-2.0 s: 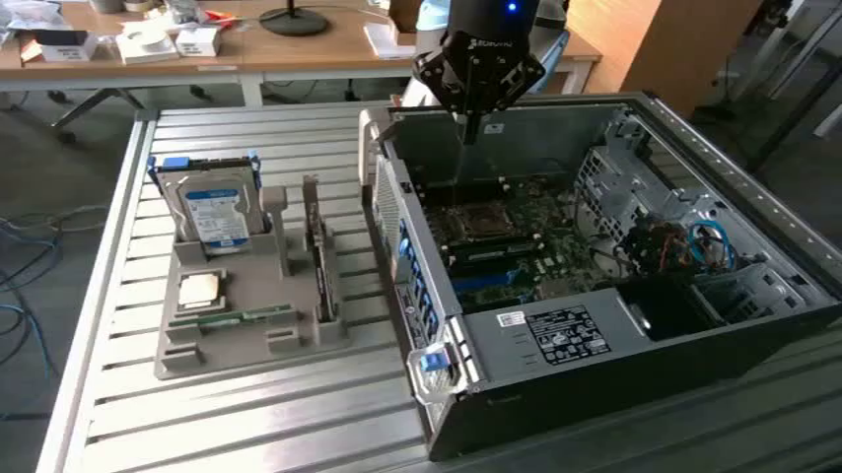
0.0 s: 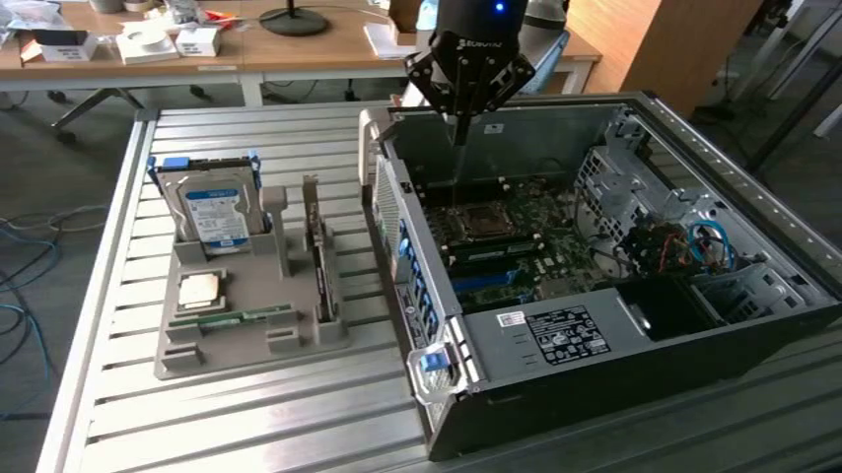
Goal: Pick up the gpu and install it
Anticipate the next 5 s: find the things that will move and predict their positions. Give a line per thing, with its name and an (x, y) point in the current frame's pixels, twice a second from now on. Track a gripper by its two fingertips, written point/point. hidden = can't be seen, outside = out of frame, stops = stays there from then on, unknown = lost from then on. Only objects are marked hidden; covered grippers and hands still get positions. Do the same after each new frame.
gripper: (455, 140)/(455, 140) (445, 141)/(444, 141) (433, 142)/(432, 142) (420, 143)/(420, 143) (408, 145)/(407, 145) (394, 146)/(393, 146) (380, 148)/(380, 148) (364, 150)/(364, 151) (350, 153)/(350, 153) (337, 155)/(336, 155) (329, 157)/(328, 157)

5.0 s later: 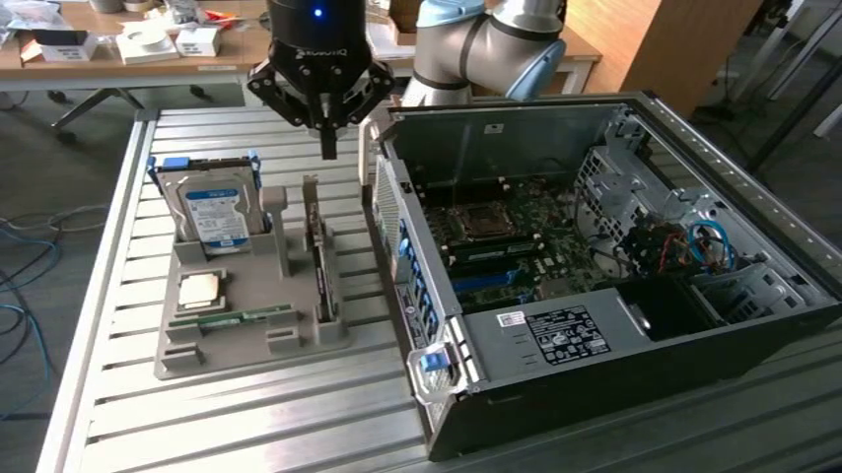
gripper: (329, 157)/(328, 157) (322, 158)/(321, 158) (321, 158)/(320, 158) (316, 159)/(315, 159) (314, 159)/(313, 159) (314, 160)/(313, 160) (314, 163)/(314, 163) (315, 167)/(315, 167) stops

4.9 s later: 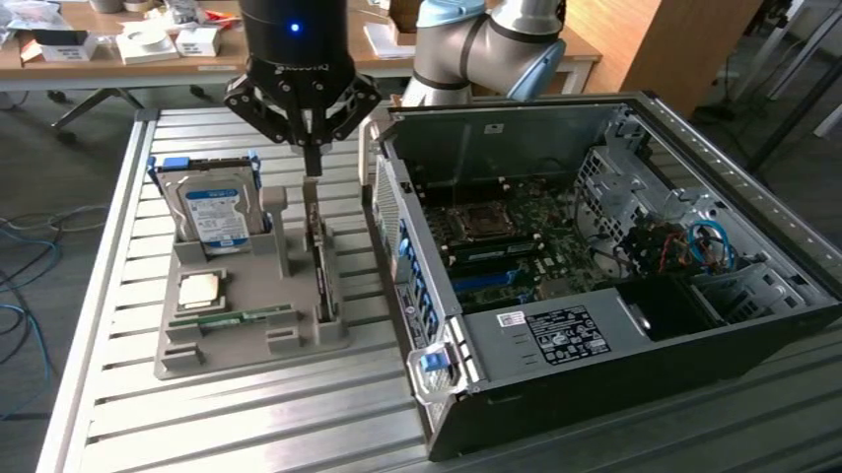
gripper: (315, 173)/(315, 173) (312, 174)/(312, 174) (312, 174)/(312, 174) (312, 174)/(312, 174) (313, 174)/(311, 174) (323, 173)/(301, 175) (325, 173)/(298, 175) (326, 179)/(299, 181) (326, 186)/(300, 188) (327, 192)/(301, 194) (328, 198)/(302, 200)

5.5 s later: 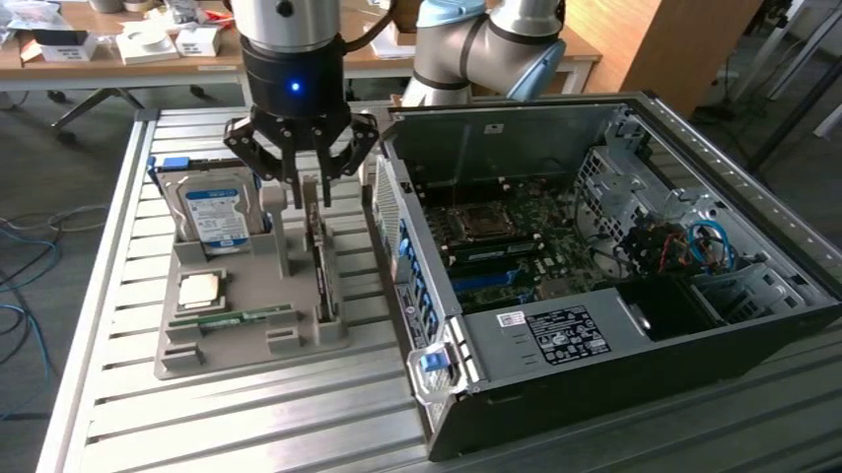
gripper: (328, 205)/(303, 207) (329, 211)/(304, 213) (329, 217)/(305, 219) (330, 222)/(306, 224) (330, 225)/(306, 227) (330, 225)/(306, 228) (333, 225)/(302, 227) (336, 226)/(300, 229) (336, 231)/(301, 234) (337, 236)/(302, 240) (337, 241)/(303, 245)

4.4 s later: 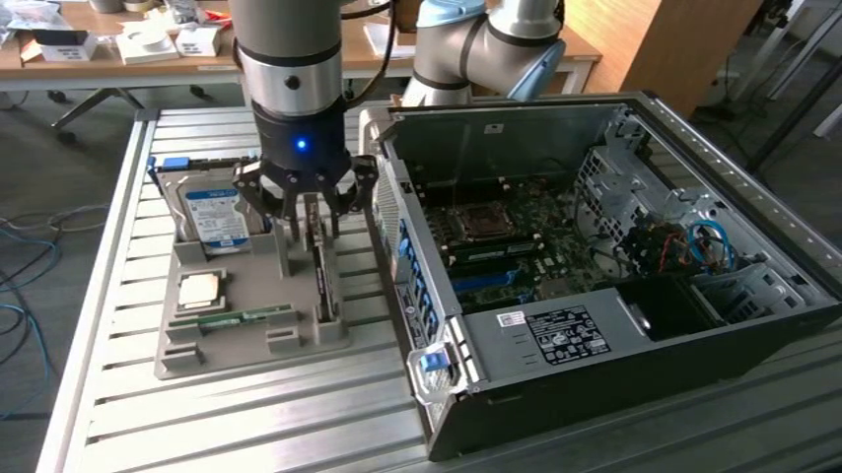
gripper: (336, 235)/(302, 238) (337, 240)/(303, 244) (337, 245)/(303, 249) (337, 250)/(304, 254) (338, 255)/(305, 258) (338, 259)/(305, 263) stops

